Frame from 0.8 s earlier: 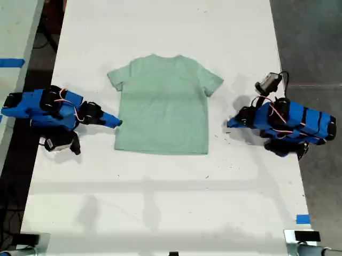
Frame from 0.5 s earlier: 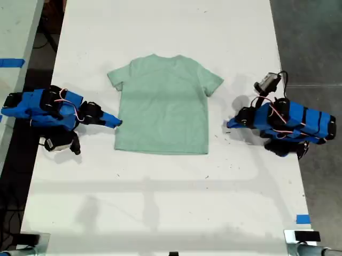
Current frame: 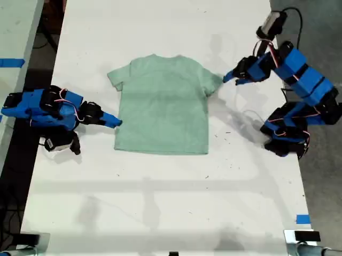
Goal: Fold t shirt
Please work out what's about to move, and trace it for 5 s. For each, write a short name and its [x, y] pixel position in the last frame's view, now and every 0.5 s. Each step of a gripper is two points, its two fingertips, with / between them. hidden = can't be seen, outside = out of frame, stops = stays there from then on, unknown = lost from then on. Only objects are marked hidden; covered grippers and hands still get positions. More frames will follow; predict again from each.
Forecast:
robot's right gripper: [234, 81]/[241, 84] [226, 73]/[233, 76] [223, 74]/[224, 75] [193, 72]/[194, 72] [176, 95]/[180, 95] [199, 75]/[205, 76] [230, 113]/[230, 113] [230, 126]/[231, 127] stops

